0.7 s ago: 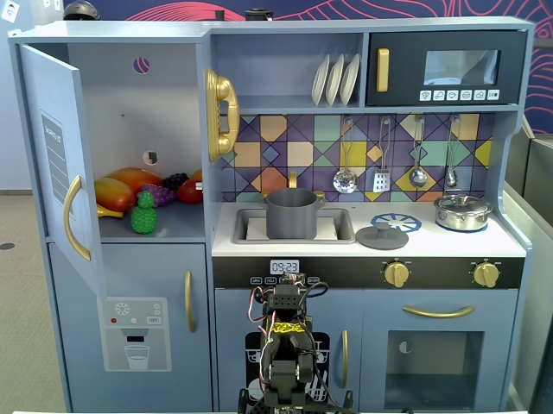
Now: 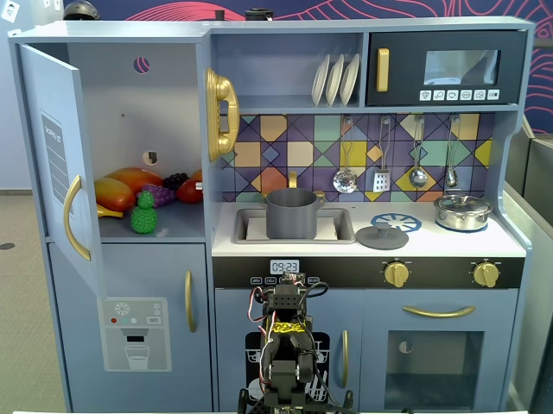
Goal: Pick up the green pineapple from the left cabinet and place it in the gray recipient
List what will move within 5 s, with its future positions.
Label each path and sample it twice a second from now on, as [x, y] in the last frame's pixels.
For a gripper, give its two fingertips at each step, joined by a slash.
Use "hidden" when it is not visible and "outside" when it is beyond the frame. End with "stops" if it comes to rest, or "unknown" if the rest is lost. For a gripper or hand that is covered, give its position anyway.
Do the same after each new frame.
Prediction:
green toy pineapple: [143, 214] [143, 214] [143, 214] [143, 214] [143, 214] [143, 213] [145, 202] [147, 188] hidden hidden hidden
black robot gripper: [284, 287]/[289, 287] [235, 267]/[239, 267] [186, 247]/[189, 246] [142, 231]/[150, 228] [128, 228]/[155, 217] [120, 223]/[152, 212] [123, 209]/[153, 201] [128, 193]/[155, 187] [202, 186]/[227, 183] [276, 179]/[300, 179] [274, 178]/[302, 177]

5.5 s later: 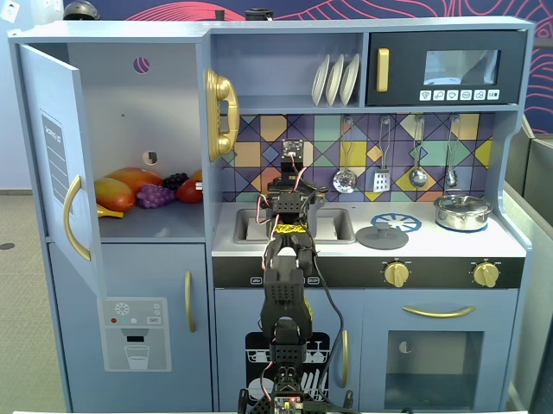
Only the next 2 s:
black robot gripper: [272, 176]/[305, 176] [274, 207]/[298, 207] [281, 253]/[292, 253] [286, 286]/[291, 286] [284, 287]/[289, 287]

